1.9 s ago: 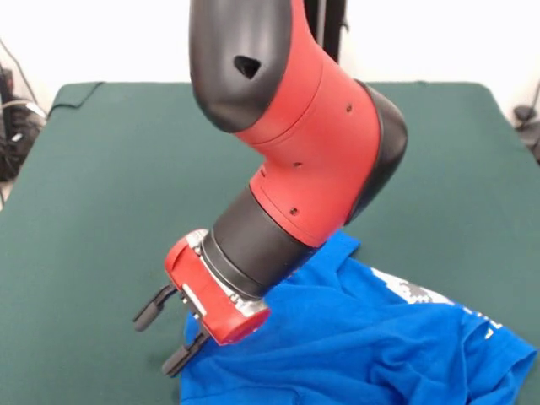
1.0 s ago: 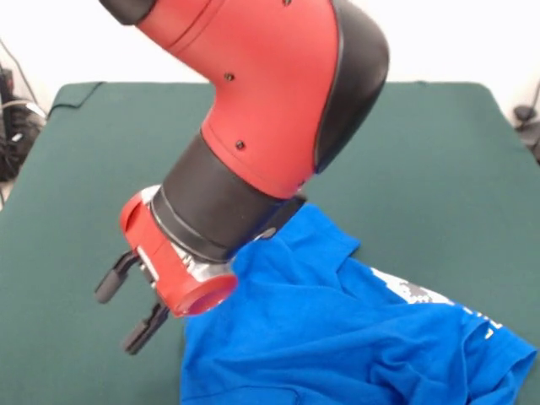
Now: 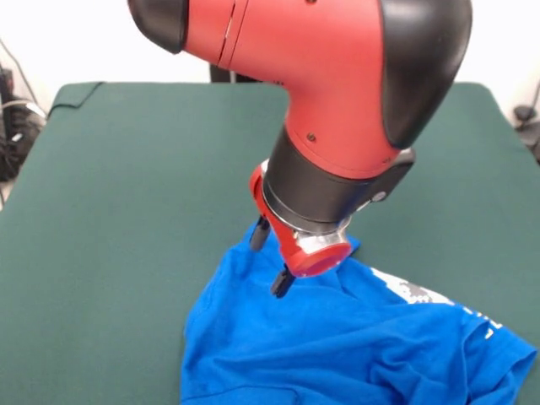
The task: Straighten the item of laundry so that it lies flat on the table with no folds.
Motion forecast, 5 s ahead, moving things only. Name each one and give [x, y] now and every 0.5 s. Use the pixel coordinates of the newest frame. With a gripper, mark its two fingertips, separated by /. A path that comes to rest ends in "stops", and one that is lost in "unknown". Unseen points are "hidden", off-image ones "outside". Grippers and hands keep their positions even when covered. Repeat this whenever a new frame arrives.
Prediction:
blue t-shirt: [337, 343] [337, 343] [337, 343] [337, 343] [337, 342] [337, 340] [336, 339] [335, 339] [332, 336] [329, 334] [328, 331]
gripper: [269, 288]/[255, 254] [266, 275]/[253, 244] [267, 274]/[255, 245] [261, 264]/[258, 256] [256, 257]/[256, 257] [246, 257]/[238, 236] [237, 247]/[226, 218] [235, 242]/[223, 214] [232, 247]/[223, 224] [229, 240]/[229, 240] [234, 233]/[234, 233]

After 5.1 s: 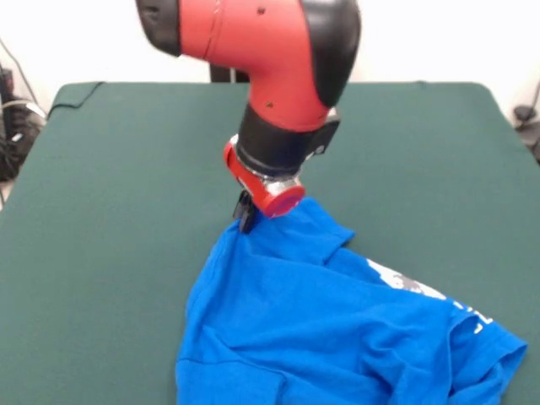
blue t-shirt: [328, 331] [316, 315] [268, 266] [191, 203] [175, 194] [175, 194] [175, 194] [175, 194] [175, 194] [179, 196] [182, 196]
gripper: [237, 228]/[237, 228] [231, 214]/[231, 214] [174, 174]/[174, 174] [102, 128]/[101, 125] [102, 127]/[94, 109] [137, 136]/[125, 119] [193, 139]/[176, 120] [202, 166]/[184, 145] [223, 209]/[203, 187] [256, 245]/[239, 222] [266, 236]/[252, 211]

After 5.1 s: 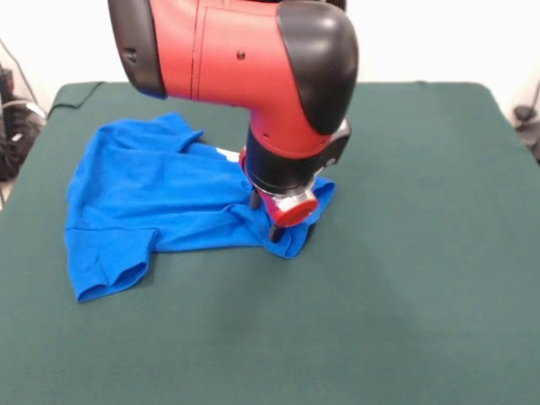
blue t-shirt: [182, 197] [184, 197] [189, 202] [206, 229] stops
gripper: [268, 236]/[254, 211] [273, 243]/[258, 218] [277, 271]/[258, 246] [281, 342]/[251, 322] [292, 382]/[259, 369] [295, 378]/[262, 363] [338, 341]/[299, 327] [397, 302]/[357, 286] [323, 256]/[291, 231] [301, 198]/[281, 172] [294, 204]/[277, 180]

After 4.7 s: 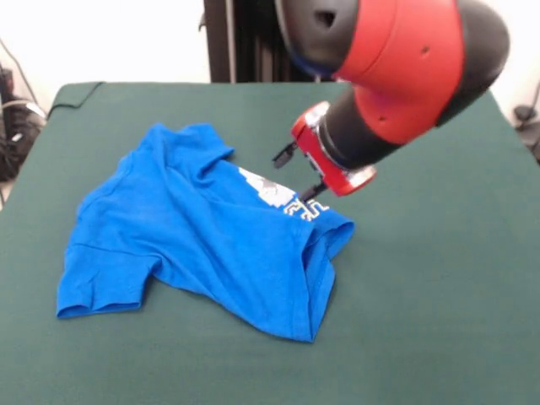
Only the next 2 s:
gripper: [296, 197]/[278, 172] [298, 206]/[280, 181] [340, 204]/[320, 180] [372, 221]/[351, 197] [346, 245]/[325, 220]

